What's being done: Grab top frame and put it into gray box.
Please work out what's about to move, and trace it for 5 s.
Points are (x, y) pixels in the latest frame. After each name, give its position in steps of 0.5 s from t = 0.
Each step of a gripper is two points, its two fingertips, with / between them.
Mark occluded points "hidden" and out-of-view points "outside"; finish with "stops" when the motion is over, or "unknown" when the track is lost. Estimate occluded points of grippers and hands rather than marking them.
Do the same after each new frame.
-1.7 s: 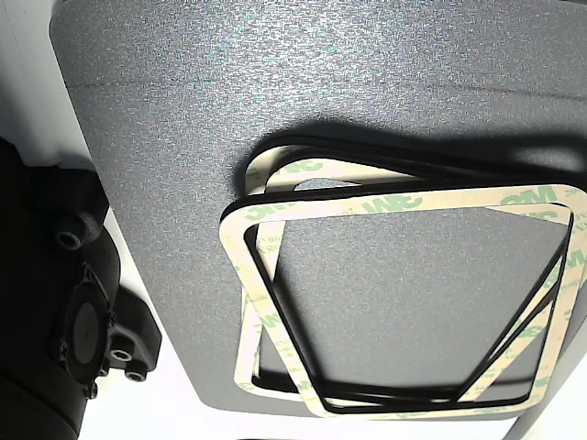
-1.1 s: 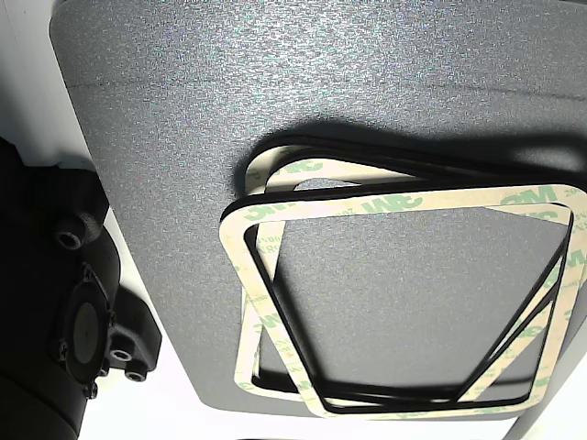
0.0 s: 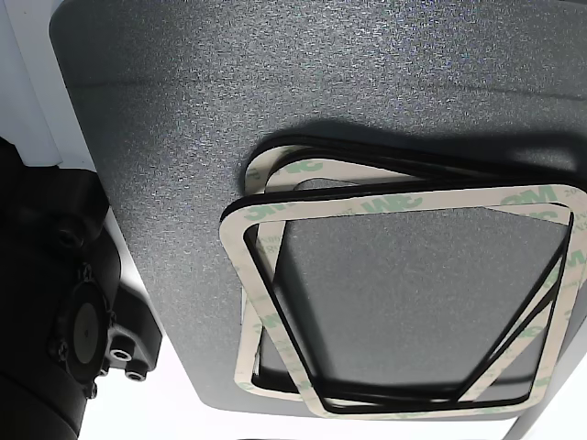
rectangular frame with 3M adhesive backing: (411, 302) (411, 302) (411, 302) (411, 302) (411, 302) (411, 302) (411, 302) (411, 320) (412, 351) (413, 382) hidden
black robot gripper: outside outside outside outside (518, 362)/(585, 375) (536, 314)/(585, 329) (547, 283)/(585, 296) (553, 293)/(585, 303) (557, 325)/(585, 332) (561, 357)/(585, 361) outside

